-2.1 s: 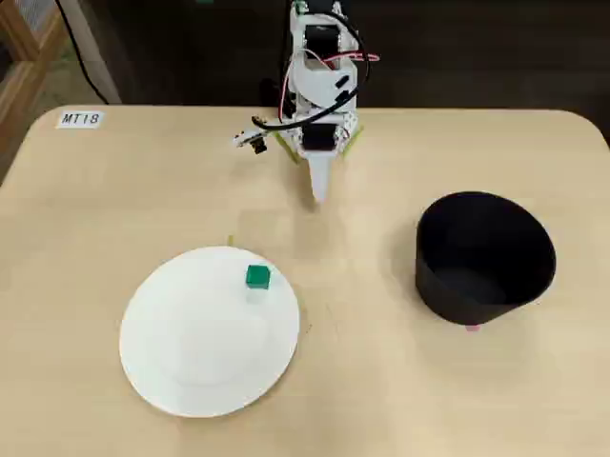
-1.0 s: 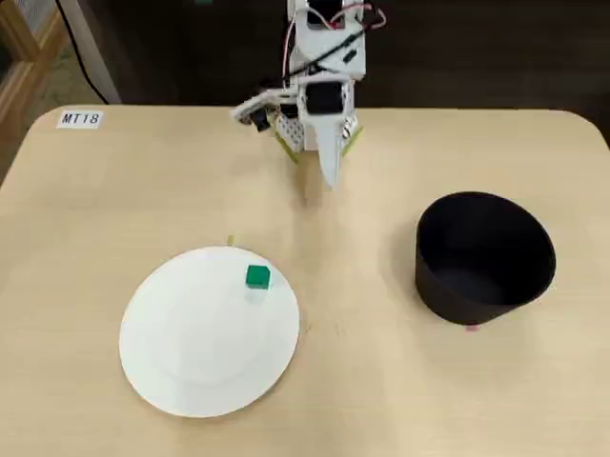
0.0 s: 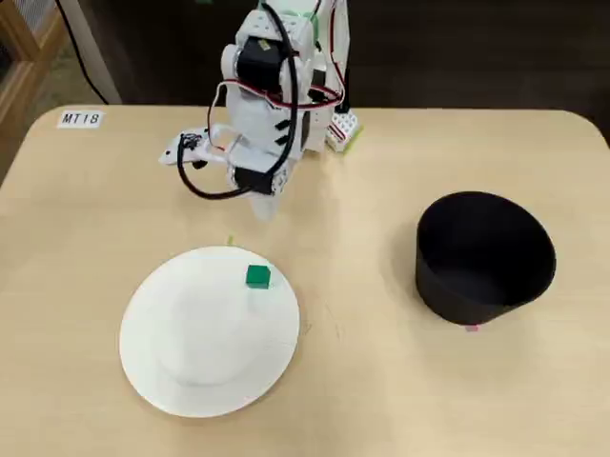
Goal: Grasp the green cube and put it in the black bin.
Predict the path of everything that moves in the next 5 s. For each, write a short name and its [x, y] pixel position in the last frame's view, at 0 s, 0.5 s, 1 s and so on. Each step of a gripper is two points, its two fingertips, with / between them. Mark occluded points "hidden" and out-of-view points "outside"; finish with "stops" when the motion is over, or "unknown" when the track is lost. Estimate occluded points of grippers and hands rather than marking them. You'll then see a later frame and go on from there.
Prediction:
green cube: [257, 277] [257, 277] [257, 277] [257, 277] [257, 276] [291, 261] [347, 235] [403, 210] [463, 208] [497, 223] [481, 252]
white robot gripper: [265, 220]/[267, 213] [257, 251]/[262, 235] [250, 282]/[257, 256] [247, 300]/[255, 269] [251, 295]/[256, 272] [288, 274]/[289, 258] [347, 249]/[344, 235] [406, 224]/[398, 211] [472, 221]/[456, 208] [510, 235]/[488, 221] [503, 244]/[485, 230]

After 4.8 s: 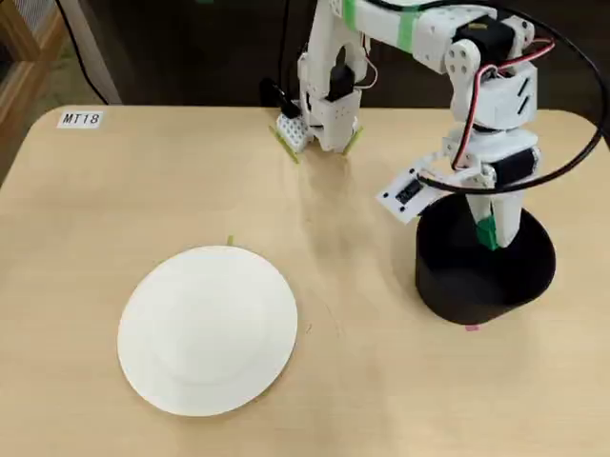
green cube: [491, 232] [467, 282] stops
white robot gripper: [504, 246]/[484, 230] [502, 241]/[486, 230] [359, 192]/[356, 187] [331, 176]/[330, 171] [329, 197]/[328, 191] [325, 210]/[324, 204] stops

